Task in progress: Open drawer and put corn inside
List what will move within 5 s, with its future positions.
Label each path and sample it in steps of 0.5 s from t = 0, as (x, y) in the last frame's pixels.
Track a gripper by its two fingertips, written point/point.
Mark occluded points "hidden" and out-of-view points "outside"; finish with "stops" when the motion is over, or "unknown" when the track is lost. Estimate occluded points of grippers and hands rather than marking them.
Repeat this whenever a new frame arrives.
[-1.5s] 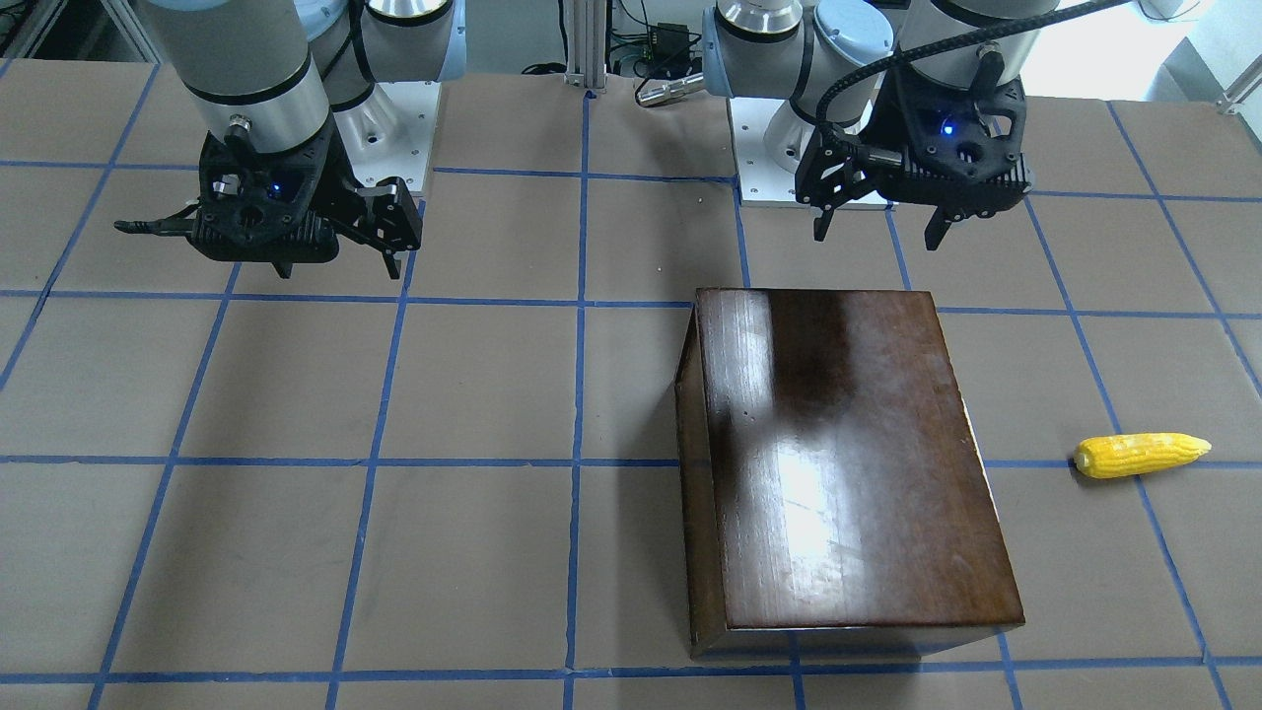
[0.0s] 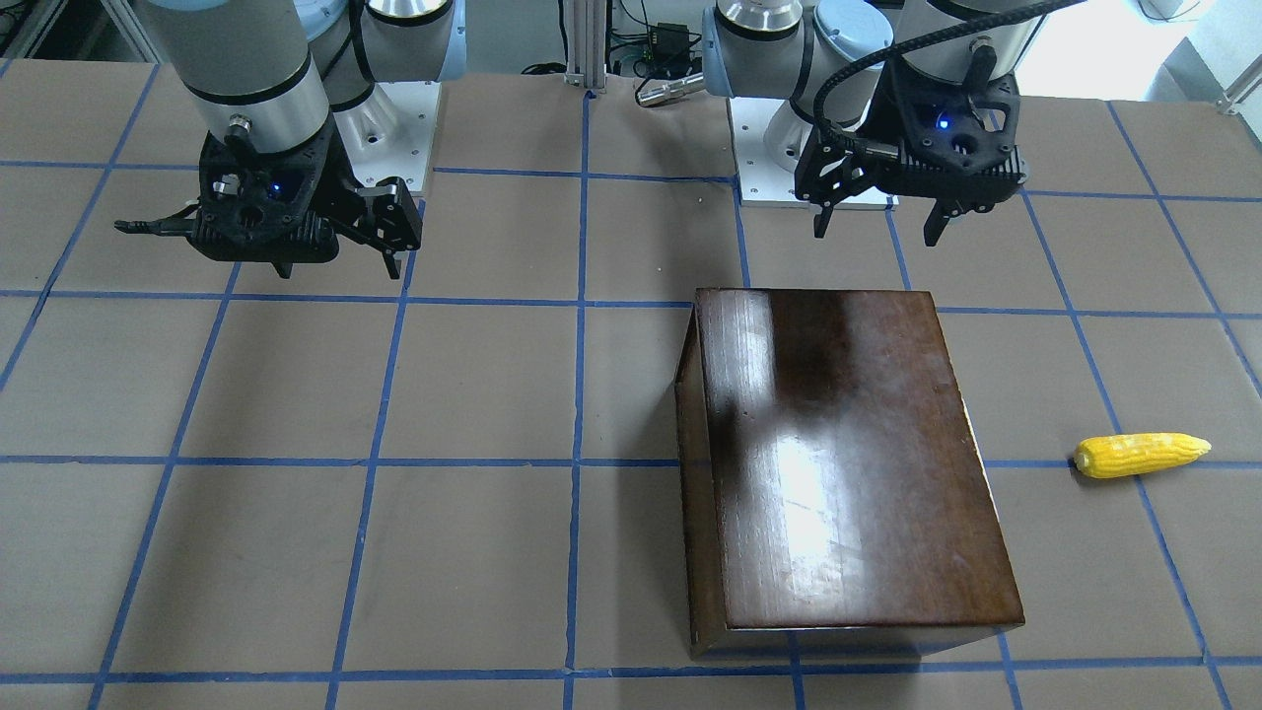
robot's left gripper: (921, 241)/(821, 233) (926, 243)/(826, 236) (927, 255)/(826, 247) (927, 263)/(826, 254) (987, 263)/(886, 258) (1066, 309)/(977, 300) (1095, 365)/(1014, 348) (1082, 413)/(1008, 388) (1060, 427)/(992, 405) (1036, 441)/(974, 424) (1026, 446)/(966, 431)

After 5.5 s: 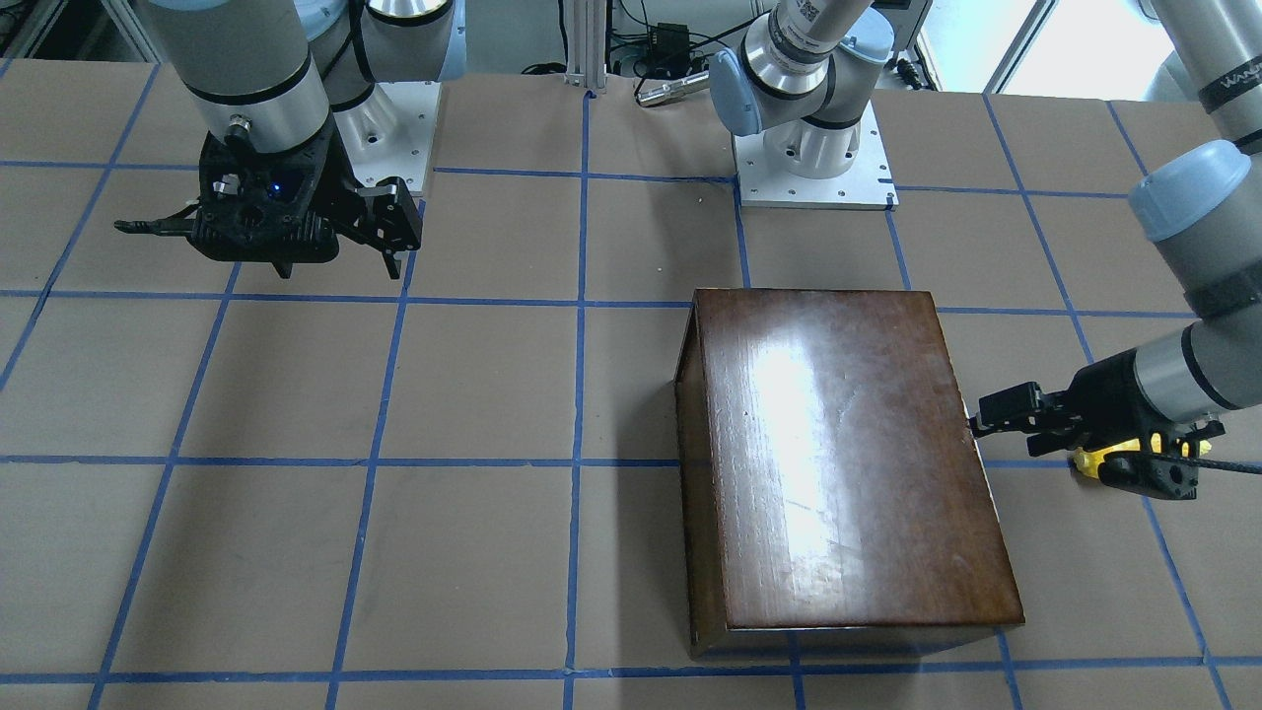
wooden drawer: hidden hidden hidden (927, 465) (946, 465) (965, 465) (982, 465) (996, 465) (1009, 465) stops
robot's left gripper: (1022, 448)/(963, 433) (1019, 452)/(961, 440) (1017, 455)/(959, 442) (1022, 457)/(964, 445) (1041, 457)/(983, 447) (1067, 454)/(1011, 447) (1086, 450)/(1033, 446) (1096, 449)/(1044, 445) (1109, 445)/(1058, 443) (1114, 444)/(1064, 443) (1123, 443)/(1072, 441)

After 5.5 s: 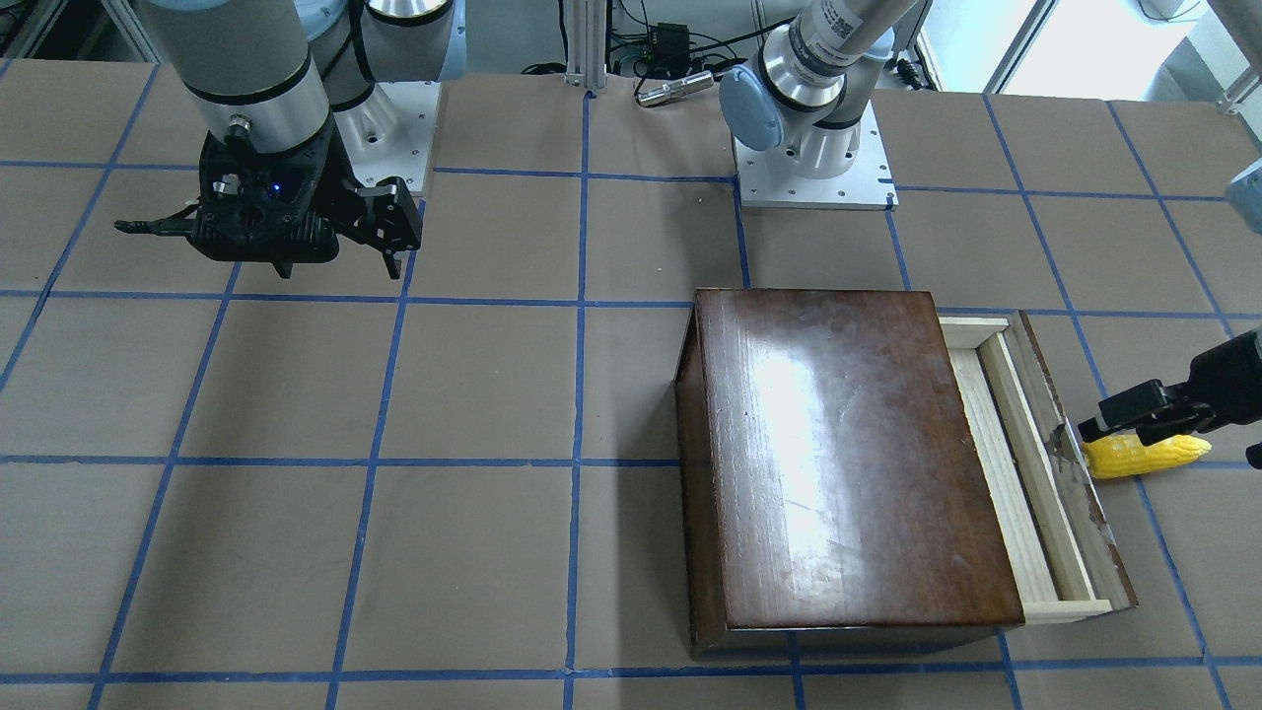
yellow corn cob: (1140, 456) (1140, 456) (1140, 456) (1140, 456) (1140, 456) (1140, 456) (1140, 456) (1144, 459) (1147, 463) (1156, 465) (1198, 465)
robot's left gripper: (1152, 432)/(1094, 425) (1198, 437)/(1127, 409) (1216, 454)/(1149, 405) (1197, 458)/(1147, 400) (1181, 465)/(1138, 405) (1170, 474)/(1129, 415) (1168, 483)/(1126, 426) (1153, 480)/(1126, 448) (1149, 473)/(1135, 457) (1170, 472)/(1155, 456) (1217, 467)/(1197, 451)

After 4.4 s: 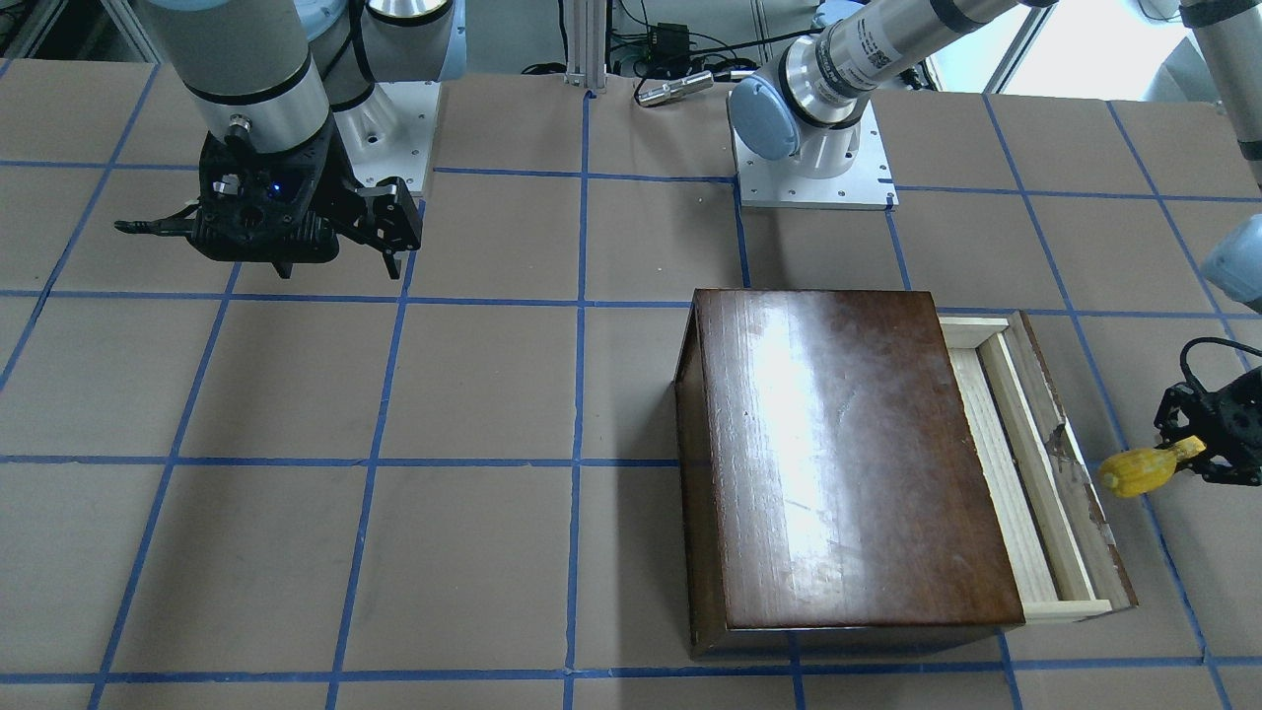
yellow corn cob: (1150, 465) (1195, 464) (1191, 463) (1152, 455) (1098, 443) (1050, 437) (1019, 447) (991, 456) (999, 457) (1008, 459) (1014, 460)
robot's left gripper: (1163, 472)/(1149, 456) (1214, 467)/(1195, 451) (1218, 463)/(1192, 450) (1155, 439)/(1126, 431) (1088, 428)/(1063, 425) (1055, 435)/(1033, 434) (1060, 441)/(1016, 442) (1097, 432)/(1014, 432) (1108, 387)/(1011, 385) (1041, 315)/(934, 313) (939, 306)/(836, 300)

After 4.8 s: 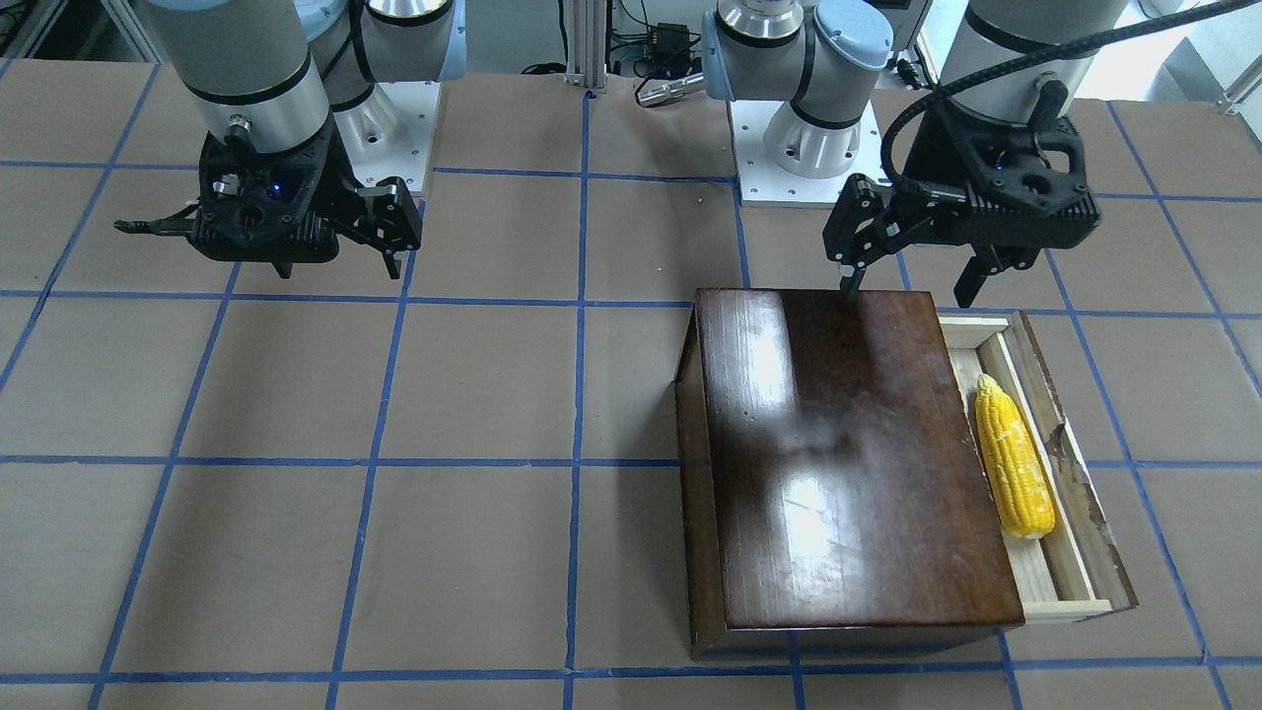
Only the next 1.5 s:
robot's left gripper: (956, 302)/(852, 297) (931, 299)/(828, 292) (930, 287)/(829, 284) (927, 274)/(826, 270)

